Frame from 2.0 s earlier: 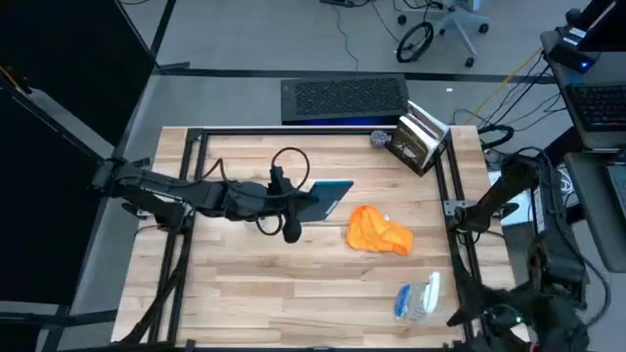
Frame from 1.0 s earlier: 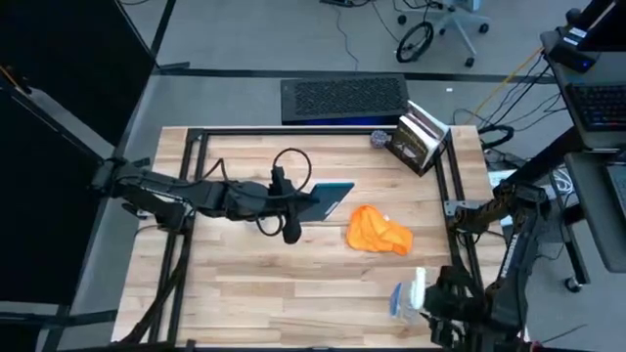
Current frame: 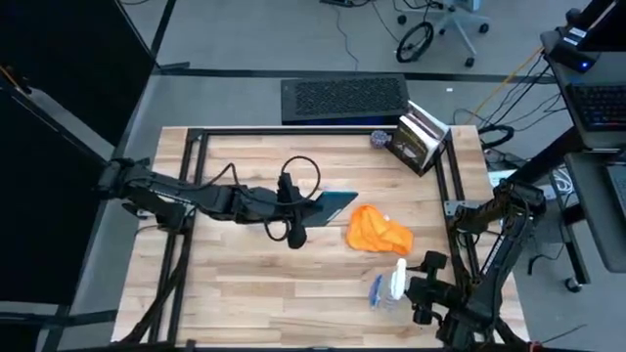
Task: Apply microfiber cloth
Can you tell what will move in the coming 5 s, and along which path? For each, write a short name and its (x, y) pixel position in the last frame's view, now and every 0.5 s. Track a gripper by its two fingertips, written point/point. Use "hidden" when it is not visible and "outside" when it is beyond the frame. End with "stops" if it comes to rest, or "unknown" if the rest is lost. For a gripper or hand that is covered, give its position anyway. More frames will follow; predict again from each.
teal picture frame: (328, 208) (328, 208) (330, 208) (338, 209) (349, 216) (360, 215) (370, 219) (380, 223) (387, 226) (387, 227) (381, 225)
left gripper: (324, 208)/(323, 204) (324, 208)/(323, 204) (326, 208)/(325, 204) (334, 209)/(333, 205) (345, 216)/(344, 212) (354, 215)/(353, 211) (365, 219)/(364, 215) (375, 223)/(374, 219) (382, 226)/(381, 222) (382, 227)/(381, 223) (377, 225)/(376, 222)
right gripper: (396, 291)/(404, 268) (406, 290)/(414, 265) (411, 296)/(418, 268) (409, 307)/(414, 275) (400, 295)/(406, 261) (395, 296)/(401, 261) (389, 297)/(397, 263) (382, 298)/(394, 264) (379, 297)/(391, 266) stops

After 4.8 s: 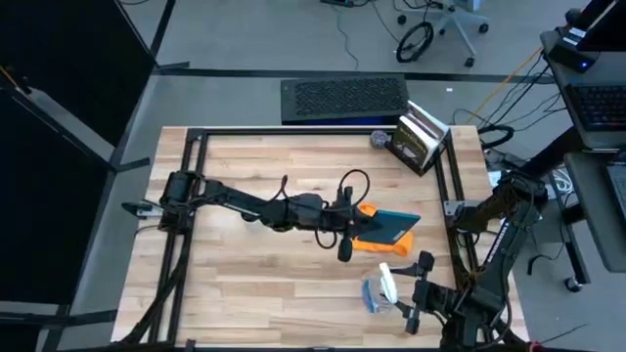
teal picture frame: (387, 227) (372, 221) (344, 231) (325, 264) (343, 285) (342, 285) (341, 282) (341, 275) (342, 271) (326, 245) (305, 213)
left gripper: (382, 227)/(381, 223) (369, 223)/(368, 219) (344, 233)/(343, 229) (326, 266)/(326, 262) (342, 285)/(342, 281) (340, 285)/(340, 281) (338, 282)/(338, 278) (338, 276)/(338, 272) (339, 272)/(339, 268) (322, 245)/(322, 242) (301, 214)/(301, 210)
right gripper: (379, 294)/(388, 270) (386, 299)/(395, 272) (401, 309)/(403, 283) (397, 312)/(402, 286) (392, 312)/(401, 285) (397, 313)/(402, 285) (400, 303)/(404, 274) (403, 295)/(404, 262) stops

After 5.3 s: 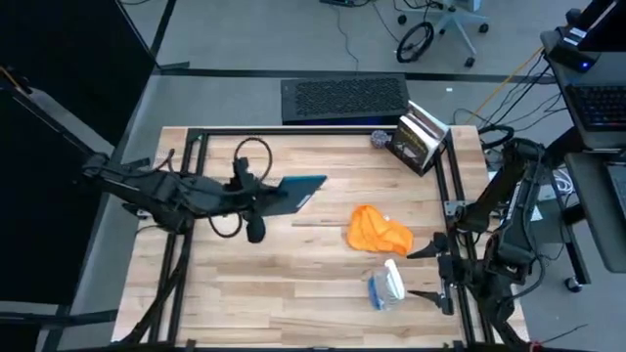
teal picture frame: (292, 195) (314, 206) (331, 213) (362, 221) (371, 225) (372, 226) (373, 229) stops
clear spray bottle: (385, 287) (385, 287) (383, 287) (383, 287) (380, 286) (378, 286) (377, 287) (368, 291) (355, 295) stops
left gripper: (289, 195)/(288, 191) (310, 207)/(309, 203) (327, 214)/(326, 210) (358, 221)/(357, 217) (366, 226)/(365, 222) (367, 227)/(366, 224) (369, 230)/(368, 226) stops
right gripper: (407, 291)/(406, 257) (399, 293)/(394, 257) (395, 296)/(390, 259) (394, 297)/(389, 260) (389, 296)/(383, 260) (386, 293)/(379, 262) (385, 291)/(380, 265) (385, 289)/(382, 270) (384, 286)/(383, 272) (385, 291)/(383, 271) (384, 301)/(382, 280)

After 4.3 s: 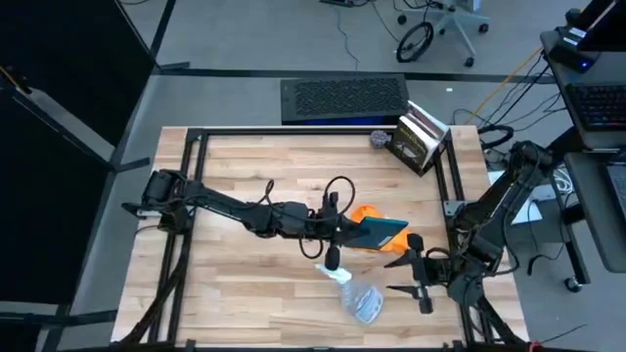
teal picture frame: (375, 233) (375, 233) (375, 233) (371, 231) (362, 228) (353, 225) (335, 227) (322, 227) (322, 219) (316, 227) (303, 247)
left gripper: (371, 233)/(370, 229) (371, 233)/(370, 229) (371, 233)/(370, 229) (367, 232)/(366, 228) (357, 230)/(356, 226) (348, 227)/(347, 223) (331, 230)/(330, 226) (320, 229)/(318, 225) (321, 222)/(320, 217) (316, 229)/(315, 224) (305, 244)/(302, 240)
right gripper: (385, 286)/(383, 267) (384, 297)/(383, 276) (383, 307)/(382, 286) (383, 312)/(382, 290) (384, 309)/(383, 288) (386, 307)/(385, 286) (387, 305)/(386, 284) (388, 305)/(386, 283) (384, 304)/(383, 282) (383, 292)/(383, 270) (382, 260)/(384, 241)

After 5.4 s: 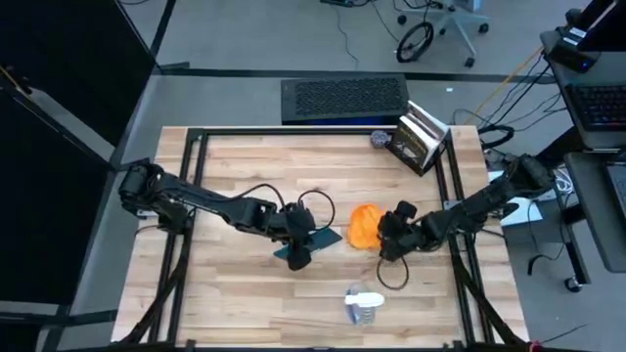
teal picture frame: (308, 244) (328, 204) (345, 169) (353, 154) (354, 152) (355, 151) (357, 155) stops
orange microfiber cloth: (374, 230) (371, 224) (360, 190) (355, 176) (352, 177) (350, 178) (352, 174) (365, 161) (362, 155) (359, 151) (356, 160)
left gripper: (309, 242)/(306, 239) (329, 205)/(326, 201) (345, 173)/(343, 170) (352, 159)/(350, 156) stops
right gripper: (377, 241)/(378, 229) (377, 231)/(378, 227) (369, 195)/(371, 191) (364, 181)/(366, 176) (360, 182)/(363, 177) (357, 183)/(360, 177) (360, 180)/(363, 174) (374, 169)/(378, 163) (372, 161)/(376, 155) (366, 157)/(370, 150) (363, 168)/(366, 162)

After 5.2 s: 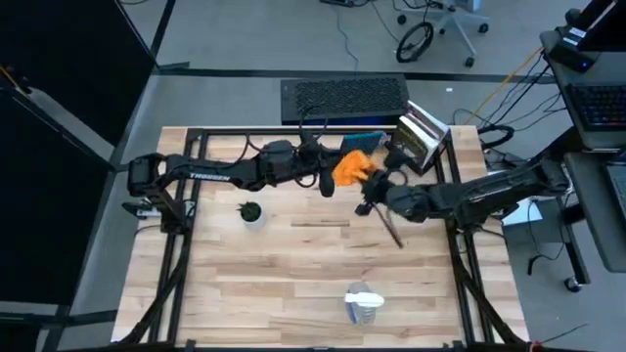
teal picture frame: (357, 156) (356, 153) (358, 158) (352, 165) (327, 184) (315, 225) (308, 238) (304, 238) stops
orange microfiber cloth: (352, 168) (350, 171) (353, 174) (352, 201) (375, 216) (378, 217) (378, 217) (378, 218) (378, 224) (381, 227) (385, 229)
left gripper: (352, 157)/(350, 154) (352, 154)/(350, 151) (353, 160)/(351, 157) (349, 167)/(347, 164) (327, 186)/(325, 181) (315, 227)/(315, 222) (307, 241)/(307, 236) (300, 243)/(300, 237) (297, 245)/(298, 230) (297, 247)/(298, 228) (298, 250)/(298, 227)
right gripper: (360, 176)/(363, 171) (359, 178)/(362, 173) (361, 180)/(364, 174) (361, 204)/(363, 198) (386, 219)/(387, 215) (387, 221)/(388, 216) (387, 221)/(388, 216) (387, 222)/(388, 217) (387, 227)/(388, 222) (387, 230)/(391, 220) (389, 233)/(393, 217)

